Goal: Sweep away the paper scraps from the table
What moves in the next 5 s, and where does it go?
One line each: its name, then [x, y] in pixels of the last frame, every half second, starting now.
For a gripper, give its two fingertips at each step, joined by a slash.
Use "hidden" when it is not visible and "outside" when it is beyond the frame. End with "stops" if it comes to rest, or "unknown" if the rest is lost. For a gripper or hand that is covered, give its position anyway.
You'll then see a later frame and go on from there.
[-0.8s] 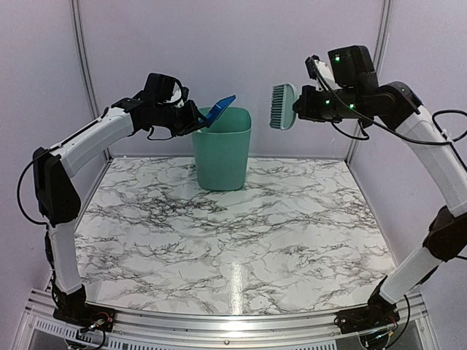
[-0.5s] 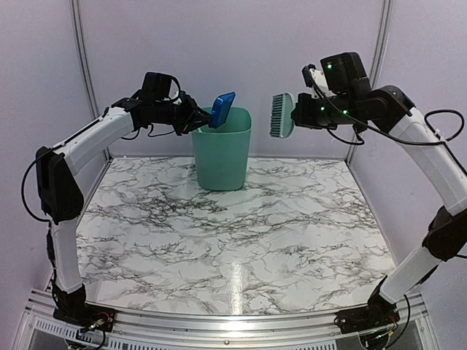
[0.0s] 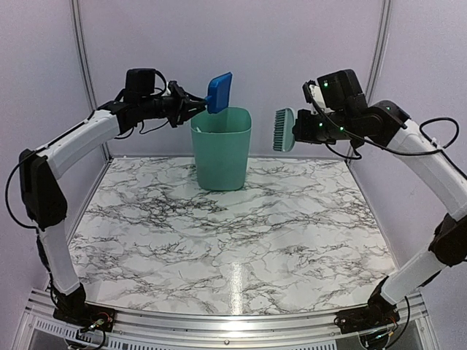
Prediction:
blue dustpan: [216, 95] [144, 141] [140, 205] [142, 220] [146, 220] stops
mint green hand brush: [287, 130] [293, 186] [284, 215] [278, 227] stops
robot's left gripper: [204, 106]/[205, 103] [131, 159]/[134, 158] [127, 222]/[130, 222] [131, 236]/[135, 236] [129, 244]/[142, 244] [118, 222]/[145, 220] [109, 214]/[136, 210] stops
robot's right gripper: [295, 130]/[295, 130] [299, 185]/[299, 186] [290, 218]/[294, 219] [292, 231]/[305, 235] [293, 205]/[315, 209] [301, 173]/[325, 177] [302, 169]/[328, 173] [302, 170]/[328, 173] [302, 170]/[328, 173] [302, 170]/[328, 173] [298, 174]/[324, 177]

